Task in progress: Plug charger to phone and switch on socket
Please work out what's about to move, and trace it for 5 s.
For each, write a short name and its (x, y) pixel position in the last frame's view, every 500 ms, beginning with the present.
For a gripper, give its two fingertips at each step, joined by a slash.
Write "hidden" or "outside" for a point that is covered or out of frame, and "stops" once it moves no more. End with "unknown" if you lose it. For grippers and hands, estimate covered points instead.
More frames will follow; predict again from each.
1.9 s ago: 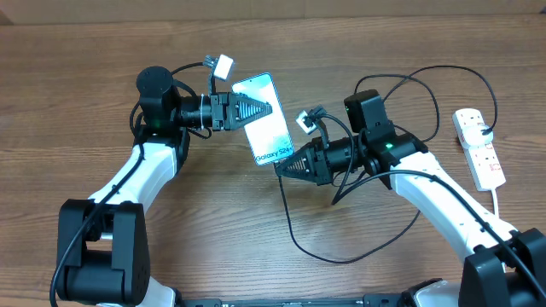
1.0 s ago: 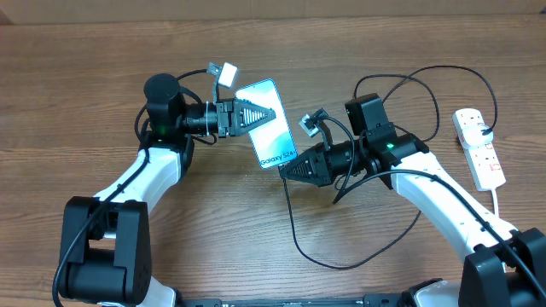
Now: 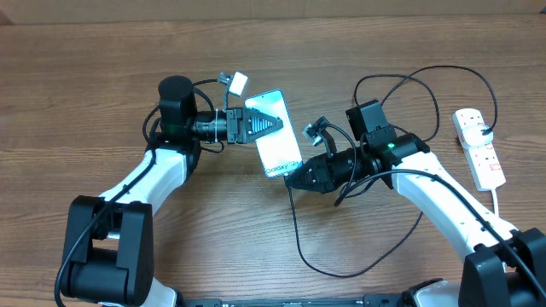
robot's left gripper: (283, 126)/(283, 126) (284, 127)/(284, 127) (283, 141)/(283, 141) (279, 134)/(279, 134) stops
robot's right gripper: (289, 182)/(289, 182) (290, 179)/(291, 178) (284, 168)/(290, 164) (287, 185)/(298, 180) (292, 201)/(303, 191) (289, 203)/(302, 191) (328, 195)/(351, 182) (316, 207)/(333, 195) (291, 216)/(301, 198) (282, 201)/(292, 191) (284, 196)/(288, 193)

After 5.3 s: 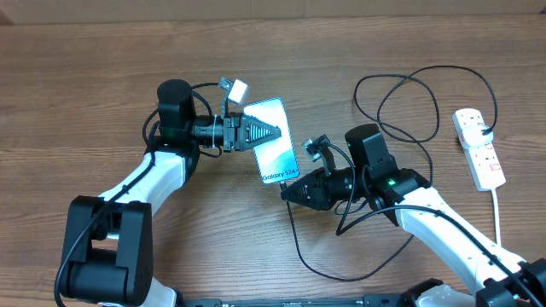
Galaxy smartphone: (271, 141) (270, 140) (270, 140) (270, 141) (271, 141) (271, 141) (272, 142) (276, 145) (280, 144) (287, 146) (278, 154)
black charger cable plug: (284, 188) (282, 187) (282, 187) (282, 188) (282, 188) (282, 188) (283, 188) (288, 192) (295, 189) (306, 185) (288, 196)
robot's left gripper: (279, 133)/(279, 133) (278, 133)/(278, 133) (278, 134)/(278, 134) (279, 135)/(279, 135) (280, 137)/(280, 137) (281, 137)/(281, 137) (282, 136)/(282, 136) (287, 147)/(287, 147) (287, 131)/(287, 131) (288, 136)/(288, 136) (278, 144)/(278, 144)
robot's right gripper: (285, 195)/(287, 193) (284, 193)/(284, 193) (283, 192)/(283, 192) (283, 191)/(283, 191) (283, 192)/(283, 192) (283, 191)/(283, 191) (284, 191)/(284, 191) (278, 184)/(285, 179) (278, 183)/(297, 173) (330, 138)/(353, 139) (333, 144)/(356, 148)

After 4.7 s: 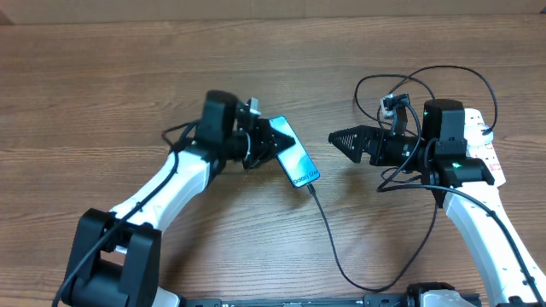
Galaxy smartphone: (293, 152) (271, 156) (272, 170) stops
black charger cable plug: (311, 189) (276, 199) (269, 212) (272, 215) (270, 213) (269, 208) (271, 208) stops
robot's left gripper: (291, 144)/(291, 144) (269, 149)/(269, 149) (278, 165)/(278, 165) (279, 170)/(279, 170) (272, 169)/(273, 169) (274, 165)/(274, 165) (272, 165)/(279, 163) (264, 168)/(285, 162) (241, 172)/(271, 160) (206, 156)/(245, 147) (130, 155)/(188, 147)
robot's right gripper: (332, 139)/(355, 141) (335, 149)/(359, 155) (338, 155)/(365, 162) (341, 158)/(370, 166) (343, 157)/(373, 165) (343, 157)/(373, 165) (343, 157)/(373, 165) (343, 157)/(373, 165) (343, 157)/(373, 165) (343, 158)/(373, 166) (348, 157)/(379, 165)

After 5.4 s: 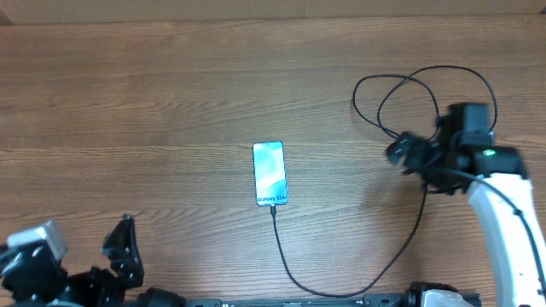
robot's left gripper: (63, 238)/(126, 221) (62, 260)/(125, 241) (47, 287)/(109, 262) outside outside outside outside stops
robot's right gripper: (396, 150)/(432, 172) (478, 134)/(508, 171) (508, 141)/(509, 143) (516, 133)/(516, 133) (504, 143)/(504, 143) (497, 141)/(497, 141) (492, 145)/(492, 145) (491, 146)/(491, 146) (486, 147)/(486, 147) (486, 150)/(486, 150) (539, 143)/(539, 143)

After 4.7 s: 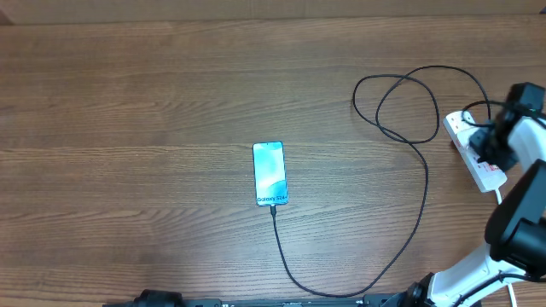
robot's left gripper: outside outside outside (39, 291)/(84, 265) (97, 179)/(143, 166) (141, 179)/(183, 171) (147, 186)/(187, 177) stops
robot's right gripper: (491, 156)/(491, 156) outside (540, 95)/(540, 95) (528, 95)/(528, 95) (513, 96)/(513, 96) (509, 101)/(509, 102) (513, 105)/(513, 105) (497, 187)/(498, 187) (499, 242)/(517, 238) (468, 251)/(542, 238) (433, 183)/(496, 174)

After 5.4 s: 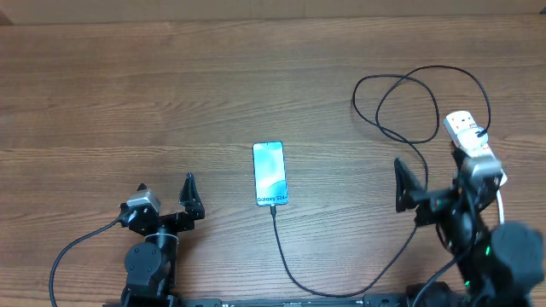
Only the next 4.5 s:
robot's left gripper: (146, 186)/(187, 177) (146, 186)/(187, 177) (146, 186)/(187, 177) (146, 186)/(187, 177) (146, 186)/(187, 177) (146, 186)/(187, 177) (130, 190)/(171, 175) (129, 189)/(170, 174) (149, 181)/(194, 181) (137, 183)/(184, 180)
robot's right gripper: (398, 162)/(452, 153) (397, 172)/(447, 162) (385, 174)/(430, 164) (396, 171)/(440, 170) stops

